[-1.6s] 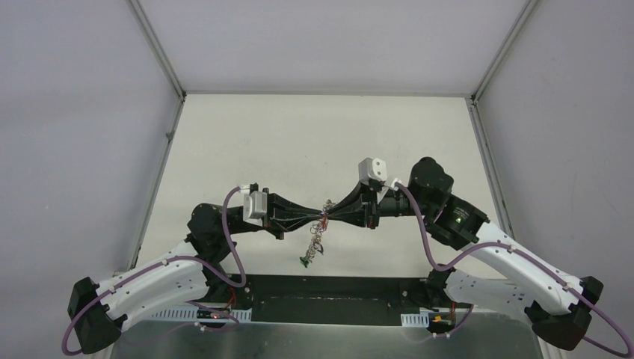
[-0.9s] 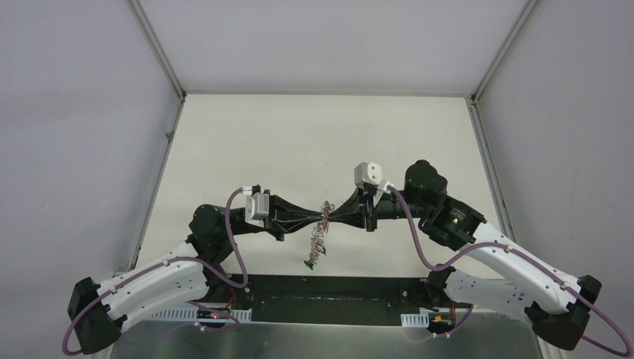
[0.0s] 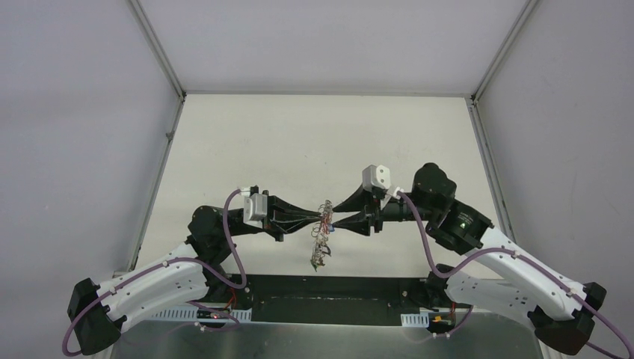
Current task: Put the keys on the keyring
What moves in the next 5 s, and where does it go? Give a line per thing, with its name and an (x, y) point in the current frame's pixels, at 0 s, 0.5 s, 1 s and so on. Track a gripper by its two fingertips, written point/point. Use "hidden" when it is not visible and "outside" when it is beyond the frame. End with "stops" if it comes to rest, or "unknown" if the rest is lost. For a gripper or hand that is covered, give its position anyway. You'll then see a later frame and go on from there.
metal keyring disc with tagged keys: (322, 233) (321, 233) (320, 234) (323, 235) (333, 239) (335, 242) (334, 244) (333, 244) (329, 240) stops
robot's left gripper: (320, 214)/(320, 215) (320, 214)/(320, 215) (320, 214)/(320, 215) (313, 206)/(314, 224) (323, 211)/(325, 226) (332, 219)/(334, 230) (336, 223)/(337, 226) (336, 226)/(336, 227) (328, 220)/(328, 220) stops
robot's right gripper: (332, 223)/(332, 211) (323, 219)/(323, 210) (321, 216)/(321, 216) (326, 221)/(326, 221) (337, 221)/(337, 221) (340, 226)/(340, 226) (338, 227)/(338, 227) (338, 227)/(338, 225) (338, 225)/(340, 209) (328, 219)/(328, 210) (328, 216)/(328, 216)

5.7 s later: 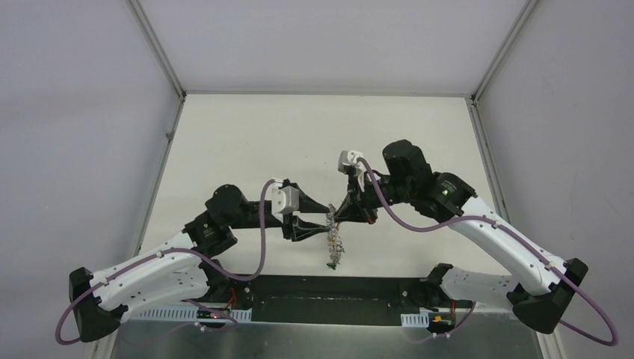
robot's left gripper: (329, 209)/(331, 226) (334, 222)/(335, 234) (341, 228)/(341, 232) (342, 226)/(342, 229) (340, 227)/(340, 228) (337, 225)/(337, 226) (333, 221)/(333, 222) stops
robot's right gripper: (335, 217)/(335, 217) (341, 223)/(341, 223) (341, 225)/(341, 225) (341, 225)/(341, 225) (340, 227)/(342, 215) (342, 218)/(344, 206) (344, 220)/(343, 210) (339, 218)/(338, 213) (335, 219)/(335, 219) stops

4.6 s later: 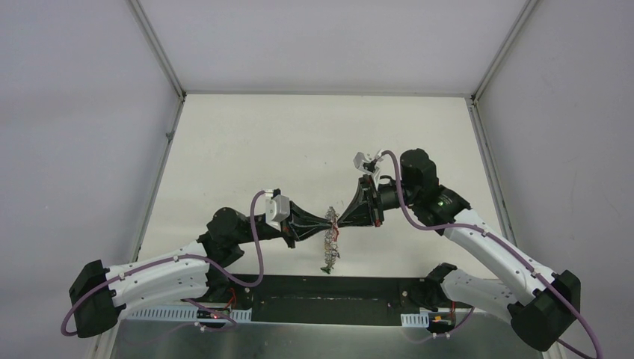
metal keyring disc with tagged keys: (332, 238) (331, 238) (332, 238) (328, 239) (336, 230) (348, 203) (352, 198) (340, 209) (328, 212) stops
robot's left gripper: (331, 221)/(331, 222) (331, 221)/(331, 222) (332, 221)/(332, 221) (329, 221)/(329, 222) (332, 214)/(332, 215) (352, 180)/(353, 181) (342, 188)/(343, 188) (319, 193)/(322, 195) (297, 187)/(322, 199) (265, 177)/(290, 182) (236, 174)/(266, 180)
robot's right gripper: (337, 223)/(337, 223) (336, 224)/(336, 224) (336, 225)/(335, 219) (346, 225)/(349, 202) (345, 226)/(350, 196) (350, 225)/(358, 194) (353, 226)/(363, 196) (350, 225)/(360, 198) (346, 218)/(359, 197) (363, 199)/(383, 193) (398, 179)/(427, 180)

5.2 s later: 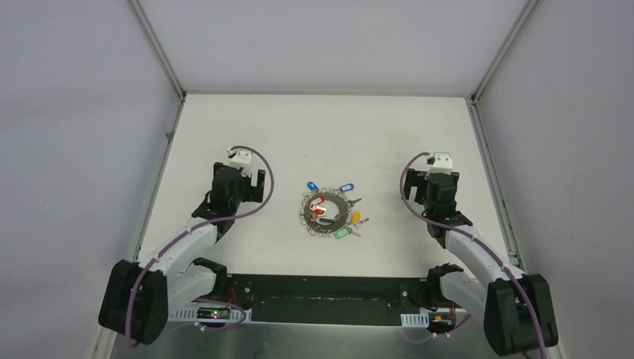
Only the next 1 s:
robot's left gripper: (229, 177)/(258, 183) (223, 171)/(251, 174) (225, 168)/(252, 171)

